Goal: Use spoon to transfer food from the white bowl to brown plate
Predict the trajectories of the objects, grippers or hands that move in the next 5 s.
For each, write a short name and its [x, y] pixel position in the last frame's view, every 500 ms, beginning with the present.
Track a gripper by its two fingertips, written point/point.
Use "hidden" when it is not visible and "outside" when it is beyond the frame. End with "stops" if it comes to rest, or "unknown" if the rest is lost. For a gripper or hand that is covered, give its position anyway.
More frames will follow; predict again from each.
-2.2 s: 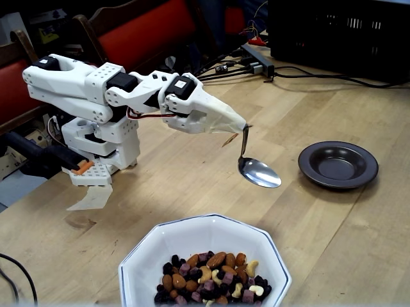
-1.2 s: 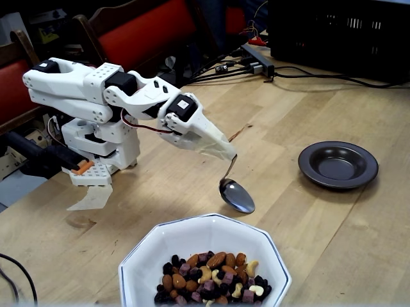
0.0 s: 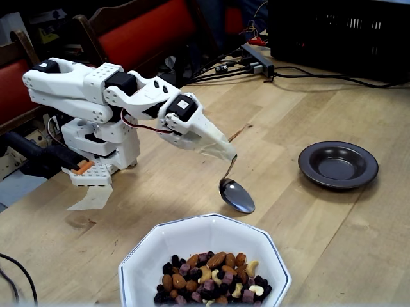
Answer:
bent metal spoon: [233, 188] [233, 188] [233, 188] [233, 188] [234, 187] [240, 181] [247, 173] [255, 167] [270, 163] [287, 164] [288, 177]
white robot gripper: [236, 153]/[232, 159] [236, 153]/[232, 159] [236, 153]/[232, 159] [236, 153]/[232, 159] [237, 151]/[233, 158] [241, 144]/[237, 151] [245, 132]/[241, 139] [250, 125]/[247, 132] [263, 120]/[259, 127] [274, 118]/[271, 126] [276, 131]/[273, 139]

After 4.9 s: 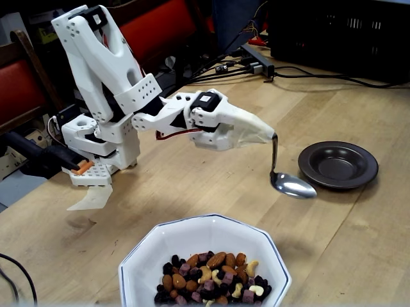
bent metal spoon: [287, 178] [293, 176] [262, 200] [222, 230] [189, 255] [188, 257] [178, 237] [168, 235] [160, 250] [159, 258] [172, 256]
white robot gripper: [275, 132]/[272, 139] [281, 127]/[278, 136] [252, 148]/[249, 156] [215, 174]/[211, 181] [185, 196]/[181, 203] [184, 200]/[180, 205] [173, 177]/[169, 184] [168, 177]/[164, 183] [170, 196]/[164, 201] [176, 205]/[170, 209] [192, 203]/[185, 207]

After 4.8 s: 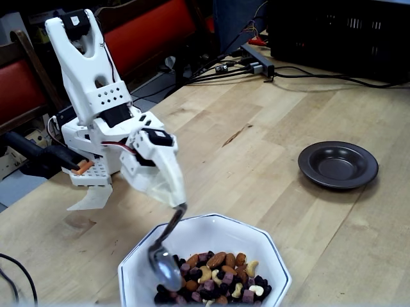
bent metal spoon: [165, 256] [183, 256] [184, 260] [183, 264] [185, 271] [190, 271] [208, 263] [218, 258] [224, 255] [231, 251] [239, 247]
white octagonal bowl: [205, 271] [205, 271] [205, 271] [205, 271] [205, 271] [205, 271] [205, 271] [207, 270] [215, 267] [223, 264] [228, 261]
portion of nuts and dried fruit: [217, 276] [217, 276] [217, 276] [217, 276] [217, 276] [218, 275] [227, 267] [234, 263] [241, 259] [248, 255] [256, 251]
white robot gripper: [184, 203]/[177, 207] [202, 204]/[195, 208] [209, 209]/[202, 212] [211, 214]/[204, 217] [214, 227]/[207, 231] [218, 227]/[211, 230] [230, 217]/[223, 221] [237, 211]/[231, 215] [240, 207]/[234, 212] [243, 204]/[237, 209] [248, 201]/[242, 207]

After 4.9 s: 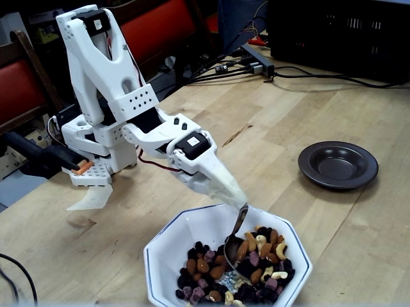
bent metal spoon: [237, 248] [248, 242] [254, 226] [259, 214] [260, 214] [258, 229] [273, 199] [298, 158] [307, 132] [311, 109] [317, 110]
portion of nuts and dried fruit: [254, 252] [261, 249] [266, 234] [270, 223] [270, 222] [267, 238] [283, 206] [308, 163] [316, 136] [320, 113] [325, 114]
white robot gripper: [247, 203]/[241, 208] [253, 196]/[248, 203] [249, 175]/[244, 182] [246, 159]/[242, 166] [246, 158]/[242, 166] [249, 176]/[244, 183] [261, 145]/[257, 153] [284, 108]/[280, 116] [292, 86]/[289, 94] [296, 68]/[294, 75] [305, 69]/[303, 76]

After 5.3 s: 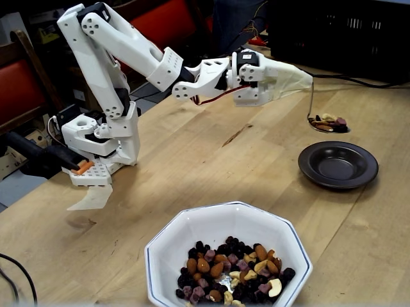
bent metal spoon: [322, 120] [330, 129] [332, 131] [332, 132] [334, 132] [337, 131] [338, 130] [336, 131] [333, 131] [331, 129] [295, 145]
portion of nuts and dried fruit: [329, 123] [337, 134] [340, 136] [341, 137] [339, 150] [338, 161] [337, 165] stops
white robot gripper: [313, 77]/[310, 84] [324, 89]/[321, 95] [324, 90]/[321, 97] [324, 90]/[322, 97] [324, 90]/[322, 96] [324, 89]/[322, 95] [324, 88]/[322, 94] [324, 89]/[322, 95] [324, 89]/[321, 95] [315, 83]/[312, 91] [282, 98]/[278, 106]

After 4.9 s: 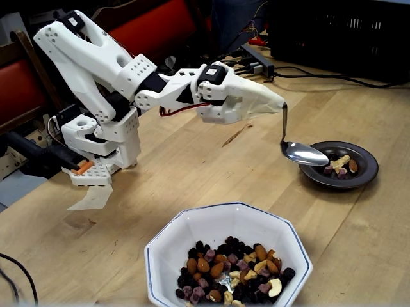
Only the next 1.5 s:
bent metal spoon: [298, 146] [279, 145] [256, 169] [254, 166]
white robot gripper: [284, 100]/[281, 107] [268, 99]/[265, 107] [247, 122]/[243, 129] [242, 119]/[238, 127]

